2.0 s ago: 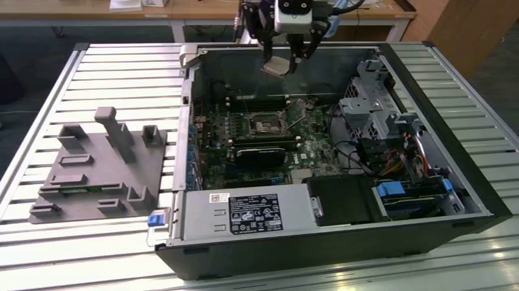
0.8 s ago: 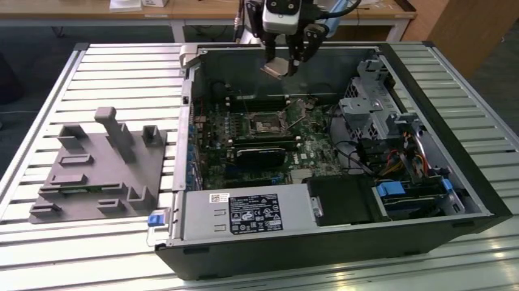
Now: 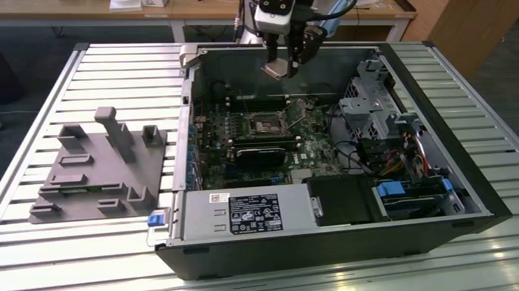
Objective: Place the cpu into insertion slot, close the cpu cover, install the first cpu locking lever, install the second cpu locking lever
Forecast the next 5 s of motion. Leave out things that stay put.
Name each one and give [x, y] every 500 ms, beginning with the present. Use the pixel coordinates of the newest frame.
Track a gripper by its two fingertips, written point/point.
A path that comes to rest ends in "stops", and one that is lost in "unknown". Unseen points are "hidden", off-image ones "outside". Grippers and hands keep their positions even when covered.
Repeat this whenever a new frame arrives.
silver square CPU: [278, 70] [278, 70] [278, 71] [278, 72] [278, 72] [278, 74] [278, 75] [278, 76] [278, 79] [278, 82] [277, 86]
gripper: [290, 81]/[273, 68] [290, 82]/[274, 69] [289, 83]/[275, 69] [289, 84]/[276, 70] [288, 85]/[277, 71] [287, 87]/[278, 72] [286, 88]/[279, 73] [285, 90]/[280, 75] [284, 93]/[279, 78] [284, 97]/[279, 81] [283, 100]/[279, 85]

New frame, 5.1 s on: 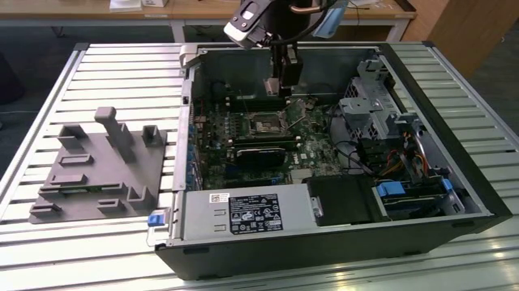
silver square CPU: [277, 86] [277, 89] [277, 92] [277, 93] [277, 95] [276, 96] [276, 98] [276, 99] stops
gripper: [283, 101]/[278, 85] [283, 103]/[278, 87] [282, 106]/[277, 90] [282, 108]/[277, 92] [282, 109]/[277, 93] [282, 110]/[277, 95] [281, 111]/[277, 96] [281, 112]/[277, 97] stops

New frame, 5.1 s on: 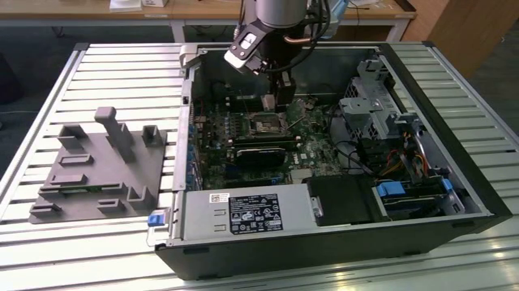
silver square CPU: [274, 103] [273, 104] [272, 106] [271, 107] [270, 108] [269, 109] [268, 110] [268, 112] [267, 113] [267, 115] [267, 118]
gripper: [279, 116]/[275, 100] [278, 118]/[274, 103] [277, 119]/[273, 104] [275, 121]/[271, 106] [274, 122]/[270, 107] [273, 122]/[269, 108] [271, 123]/[267, 108] [270, 123]/[267, 109] [270, 124]/[266, 110] [270, 127]/[266, 113] [269, 130]/[266, 116]

